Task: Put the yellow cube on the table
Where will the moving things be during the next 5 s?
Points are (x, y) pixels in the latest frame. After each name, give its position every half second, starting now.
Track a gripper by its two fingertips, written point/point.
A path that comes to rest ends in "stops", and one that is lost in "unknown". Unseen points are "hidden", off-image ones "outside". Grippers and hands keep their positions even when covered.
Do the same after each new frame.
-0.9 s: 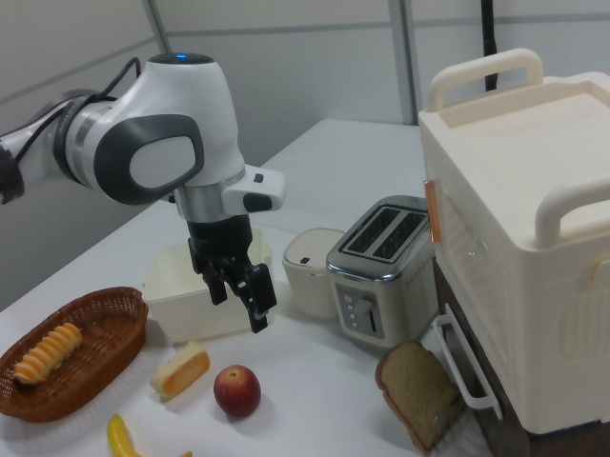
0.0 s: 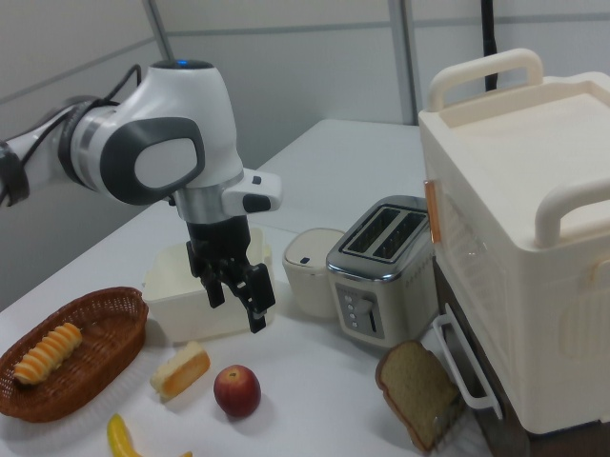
gripper: (258, 329)/(221, 306) (252, 354)/(213, 339) (254, 378)/(216, 364) (257, 382)/(219, 370) (262, 376)/(224, 363) (328, 392)/(290, 373) outside/(352, 451) outside outside outside (302, 429)/(279, 414)

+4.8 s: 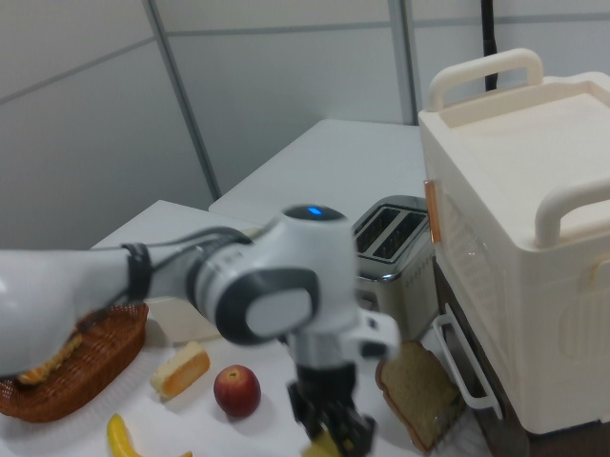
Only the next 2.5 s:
yellow cube: (328, 455) (293, 433) (259, 410) (252, 405) stops
red apple: (236, 390) (229, 382) (222, 373) stops
gripper: outside (266, 415)/(247, 403) (269, 404)/(241, 386) (268, 346)/(238, 328) (273, 309)/(232, 282) unknown

